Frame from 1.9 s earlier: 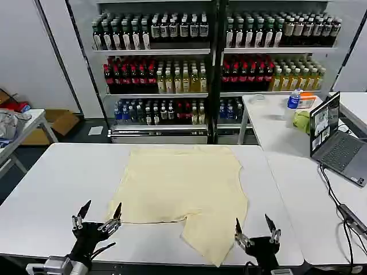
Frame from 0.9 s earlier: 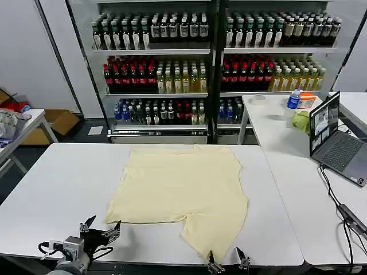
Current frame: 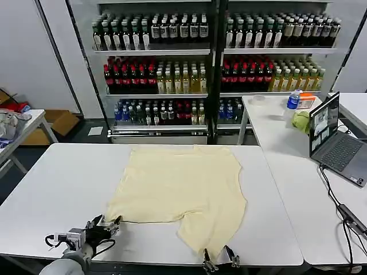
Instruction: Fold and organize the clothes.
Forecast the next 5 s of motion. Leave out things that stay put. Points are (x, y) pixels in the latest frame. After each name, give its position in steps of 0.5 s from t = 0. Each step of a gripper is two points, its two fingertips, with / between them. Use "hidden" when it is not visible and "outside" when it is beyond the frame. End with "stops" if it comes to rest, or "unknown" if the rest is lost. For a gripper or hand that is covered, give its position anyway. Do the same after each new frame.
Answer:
pale yellow T-shirt: (183, 190) (182, 189) (182, 194) (182, 197) (182, 193) (181, 187) (179, 181) stops
robot's left gripper: (112, 217)/(112, 217) (113, 217)/(113, 217) (112, 216)/(112, 216) (107, 214)/(108, 214) (107, 205)/(107, 205) (110, 197)/(111, 197) (116, 192)/(116, 192) (108, 193)/(127, 195) (102, 197)/(121, 198) (102, 195)/(115, 195) (110, 197)/(111, 197)
robot's right gripper: (216, 254)/(216, 254) (217, 256)/(217, 256) (226, 255)/(226, 255) (237, 243)/(237, 243) (238, 219)/(238, 219) (235, 193)/(235, 193) (229, 181)/(229, 181) (220, 184)/(239, 178) (228, 194)/(248, 188) (229, 205)/(249, 202) (237, 210)/(237, 210)

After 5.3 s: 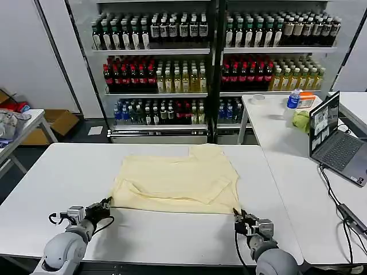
pale yellow T-shirt: (178, 182) (180, 189) (182, 197) (184, 209) (184, 213) stops
robot's left gripper: (110, 198)/(111, 198) (110, 203)/(110, 203) (111, 215)/(111, 215) (106, 226)/(106, 226) (92, 226)/(114, 228) (90, 211)/(112, 213) (96, 190)/(116, 192) (111, 180)/(129, 182) (120, 176)/(137, 177) (132, 178)/(132, 178) (132, 181)/(132, 181)
robot's right gripper: (237, 210)/(237, 210) (241, 212)/(241, 212) (247, 225)/(247, 225) (255, 242)/(255, 242) (244, 245)/(266, 238) (240, 219)/(261, 214) (228, 186)/(247, 184) (219, 170)/(236, 168) (215, 163)/(231, 161) (222, 165)/(222, 165) (219, 167)/(219, 167)

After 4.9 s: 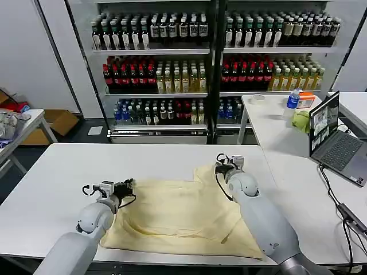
pale yellow T-shirt: (183, 214) (183, 214) (183, 216) (182, 219) (182, 223) (181, 228) (181, 229) stops
robot's left gripper: (132, 181)/(133, 181) (129, 181)/(130, 181) (125, 178)/(125, 178) (122, 185)/(122, 185) (121, 194)/(122, 194) (118, 205)/(119, 205) (117, 209)/(117, 209) (115, 211)/(115, 211) (105, 212)/(124, 215) (100, 214)/(121, 215) (115, 218)/(116, 218)
robot's right gripper: (220, 167)/(220, 167) (219, 162)/(219, 162) (223, 158)/(223, 158) (231, 168)/(231, 168) (244, 182)/(244, 182) (245, 202)/(245, 202) (245, 213)/(245, 213) (244, 220)/(244, 220) (233, 226)/(254, 223) (238, 225)/(261, 222) (242, 224)/(264, 221)

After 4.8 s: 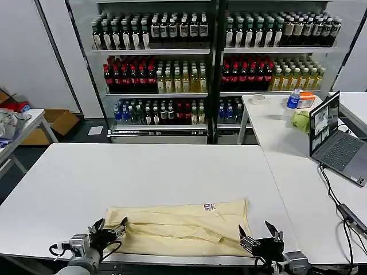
pale yellow T-shirt: (179, 230) (179, 230) (156, 227) (125, 222) (119, 219) (135, 219) (142, 220) stops
robot's left gripper: (105, 217)/(124, 216) (117, 219)/(117, 219) (109, 216)/(110, 216) (59, 196)/(59, 196) (69, 188)/(69, 188) (109, 187)/(109, 186) (147, 193)/(147, 192) (152, 202)/(167, 195) (122, 202)/(136, 194) (86, 212)/(102, 202) (99, 212)/(113, 203)
robot's right gripper: (240, 225)/(262, 222) (243, 224)/(265, 220) (245, 219)/(268, 216) (242, 217)/(264, 213) (242, 216)/(264, 212) (241, 216)/(262, 212) (241, 215)/(261, 211) (240, 212)/(260, 208) (238, 210)/(259, 206) (239, 210)/(260, 206) (241, 212)/(262, 208)

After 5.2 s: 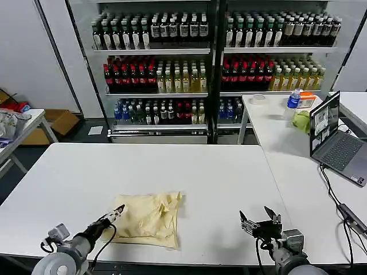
pale yellow T-shirt: (142, 220) (144, 220) (146, 221) (123, 213) (90, 206) (67, 201) (101, 204) (139, 201) (166, 197) (174, 198) (174, 198)
robot's left gripper: (105, 213)/(119, 204) (117, 207)/(123, 203) (126, 205)/(126, 205) (117, 199)/(117, 199) (46, 172)/(46, 172) (60, 178)/(60, 178) (122, 198)/(122, 198) (161, 199)/(161, 199) (186, 183)/(204, 186) (189, 173)/(206, 171) (134, 184)/(152, 181)
robot's right gripper: (241, 211)/(262, 207) (242, 212)/(263, 208) (243, 211)/(264, 207) (243, 210)/(264, 206) (242, 206)/(263, 202) (244, 207)/(265, 203) (244, 208)/(266, 204) (243, 207)/(264, 203) (242, 203)/(262, 199) (237, 195)/(256, 191) (231, 190)/(250, 186)

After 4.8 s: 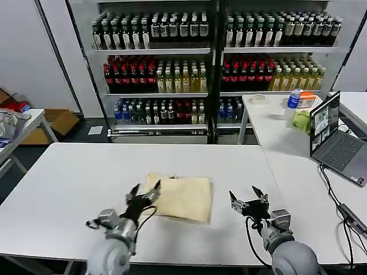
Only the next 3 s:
robot's left gripper: (156, 178)/(173, 175) (108, 191)/(129, 188) (92, 196)/(114, 193) (89, 197)/(112, 194) (90, 196)/(113, 194) (91, 196)/(113, 194) (97, 195)/(119, 193)
robot's right gripper: (231, 193)/(251, 189) (226, 187)/(246, 183) (203, 181)/(221, 180) (203, 183)/(203, 183) (200, 180)/(200, 180) (197, 174)/(214, 173) (216, 179)/(235, 175)

